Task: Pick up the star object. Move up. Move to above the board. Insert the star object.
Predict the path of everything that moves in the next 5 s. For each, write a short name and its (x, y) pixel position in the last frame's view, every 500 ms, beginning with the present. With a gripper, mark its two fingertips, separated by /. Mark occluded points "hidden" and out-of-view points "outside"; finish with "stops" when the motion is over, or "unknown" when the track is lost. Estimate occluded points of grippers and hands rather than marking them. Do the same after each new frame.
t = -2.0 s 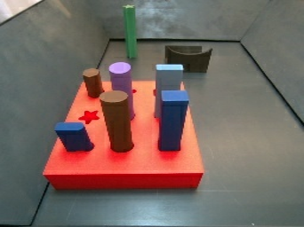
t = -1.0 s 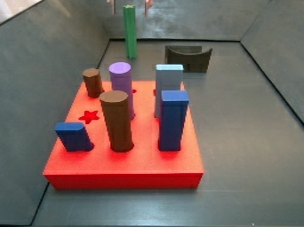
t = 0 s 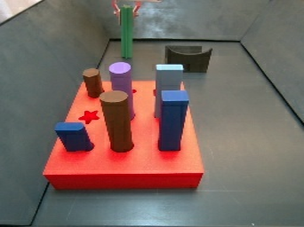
green star peg: (126, 32) (126, 32) (130, 29) (131, 22) (120, 9) (112, 2) hidden hidden (120, 2) (120, 4) (120, 7)
gripper: (133, 26)/(121, 25) (133, 26)/(121, 25) (137, 22)/(124, 22) (137, 10)/(124, 10) outside outside outside outside outside outside outside

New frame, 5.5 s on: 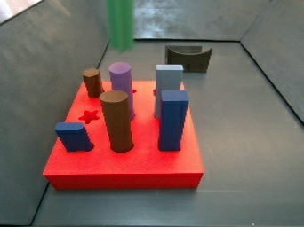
green star peg: (120, 10) (92, 24) (67, 44) (67, 57) (69, 59) (70, 61) (73, 65) (81, 73) (82, 74) (80, 76) (79, 78)
gripper: outside outside (86, 17)/(60, 12) (87, 40)/(64, 35) (75, 46)/(58, 38) (73, 49)/(60, 40) (94, 50)/(81, 42) (100, 64)/(88, 55) (97, 65)/(90, 54) (95, 66)/(93, 55) (93, 68)/(94, 57)

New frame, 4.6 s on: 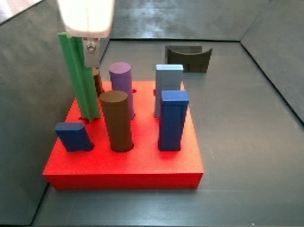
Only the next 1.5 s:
green star peg: (80, 76) (78, 78) (80, 84) (83, 100)
gripper: (95, 67)/(94, 56) (91, 69)/(92, 58) (91, 74)/(93, 63) (94, 90)/(95, 79)

